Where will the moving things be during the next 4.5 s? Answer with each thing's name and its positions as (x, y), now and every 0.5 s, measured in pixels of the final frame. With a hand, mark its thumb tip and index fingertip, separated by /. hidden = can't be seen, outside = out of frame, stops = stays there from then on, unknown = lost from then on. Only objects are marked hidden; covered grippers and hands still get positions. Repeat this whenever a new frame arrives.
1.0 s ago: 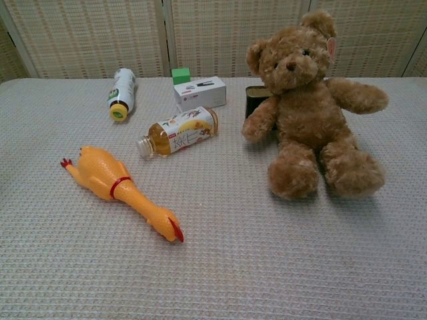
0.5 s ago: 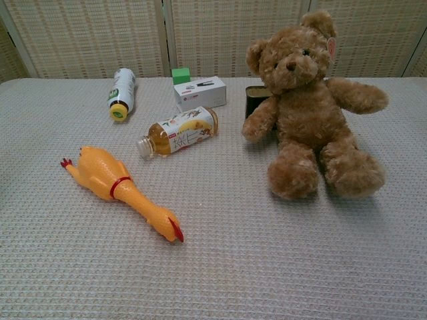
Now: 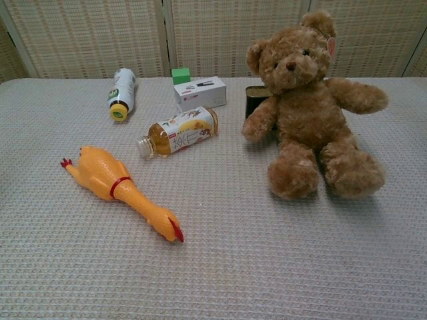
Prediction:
robot hand: outside (393, 115)/(380, 69) (374, 121)/(361, 82) (366, 116)/(360, 87) (373, 103)/(371, 78) (375, 117)/(374, 92) (377, 108)/(376, 85) (376, 105)/(378, 82) (374, 109)/(374, 84) outside

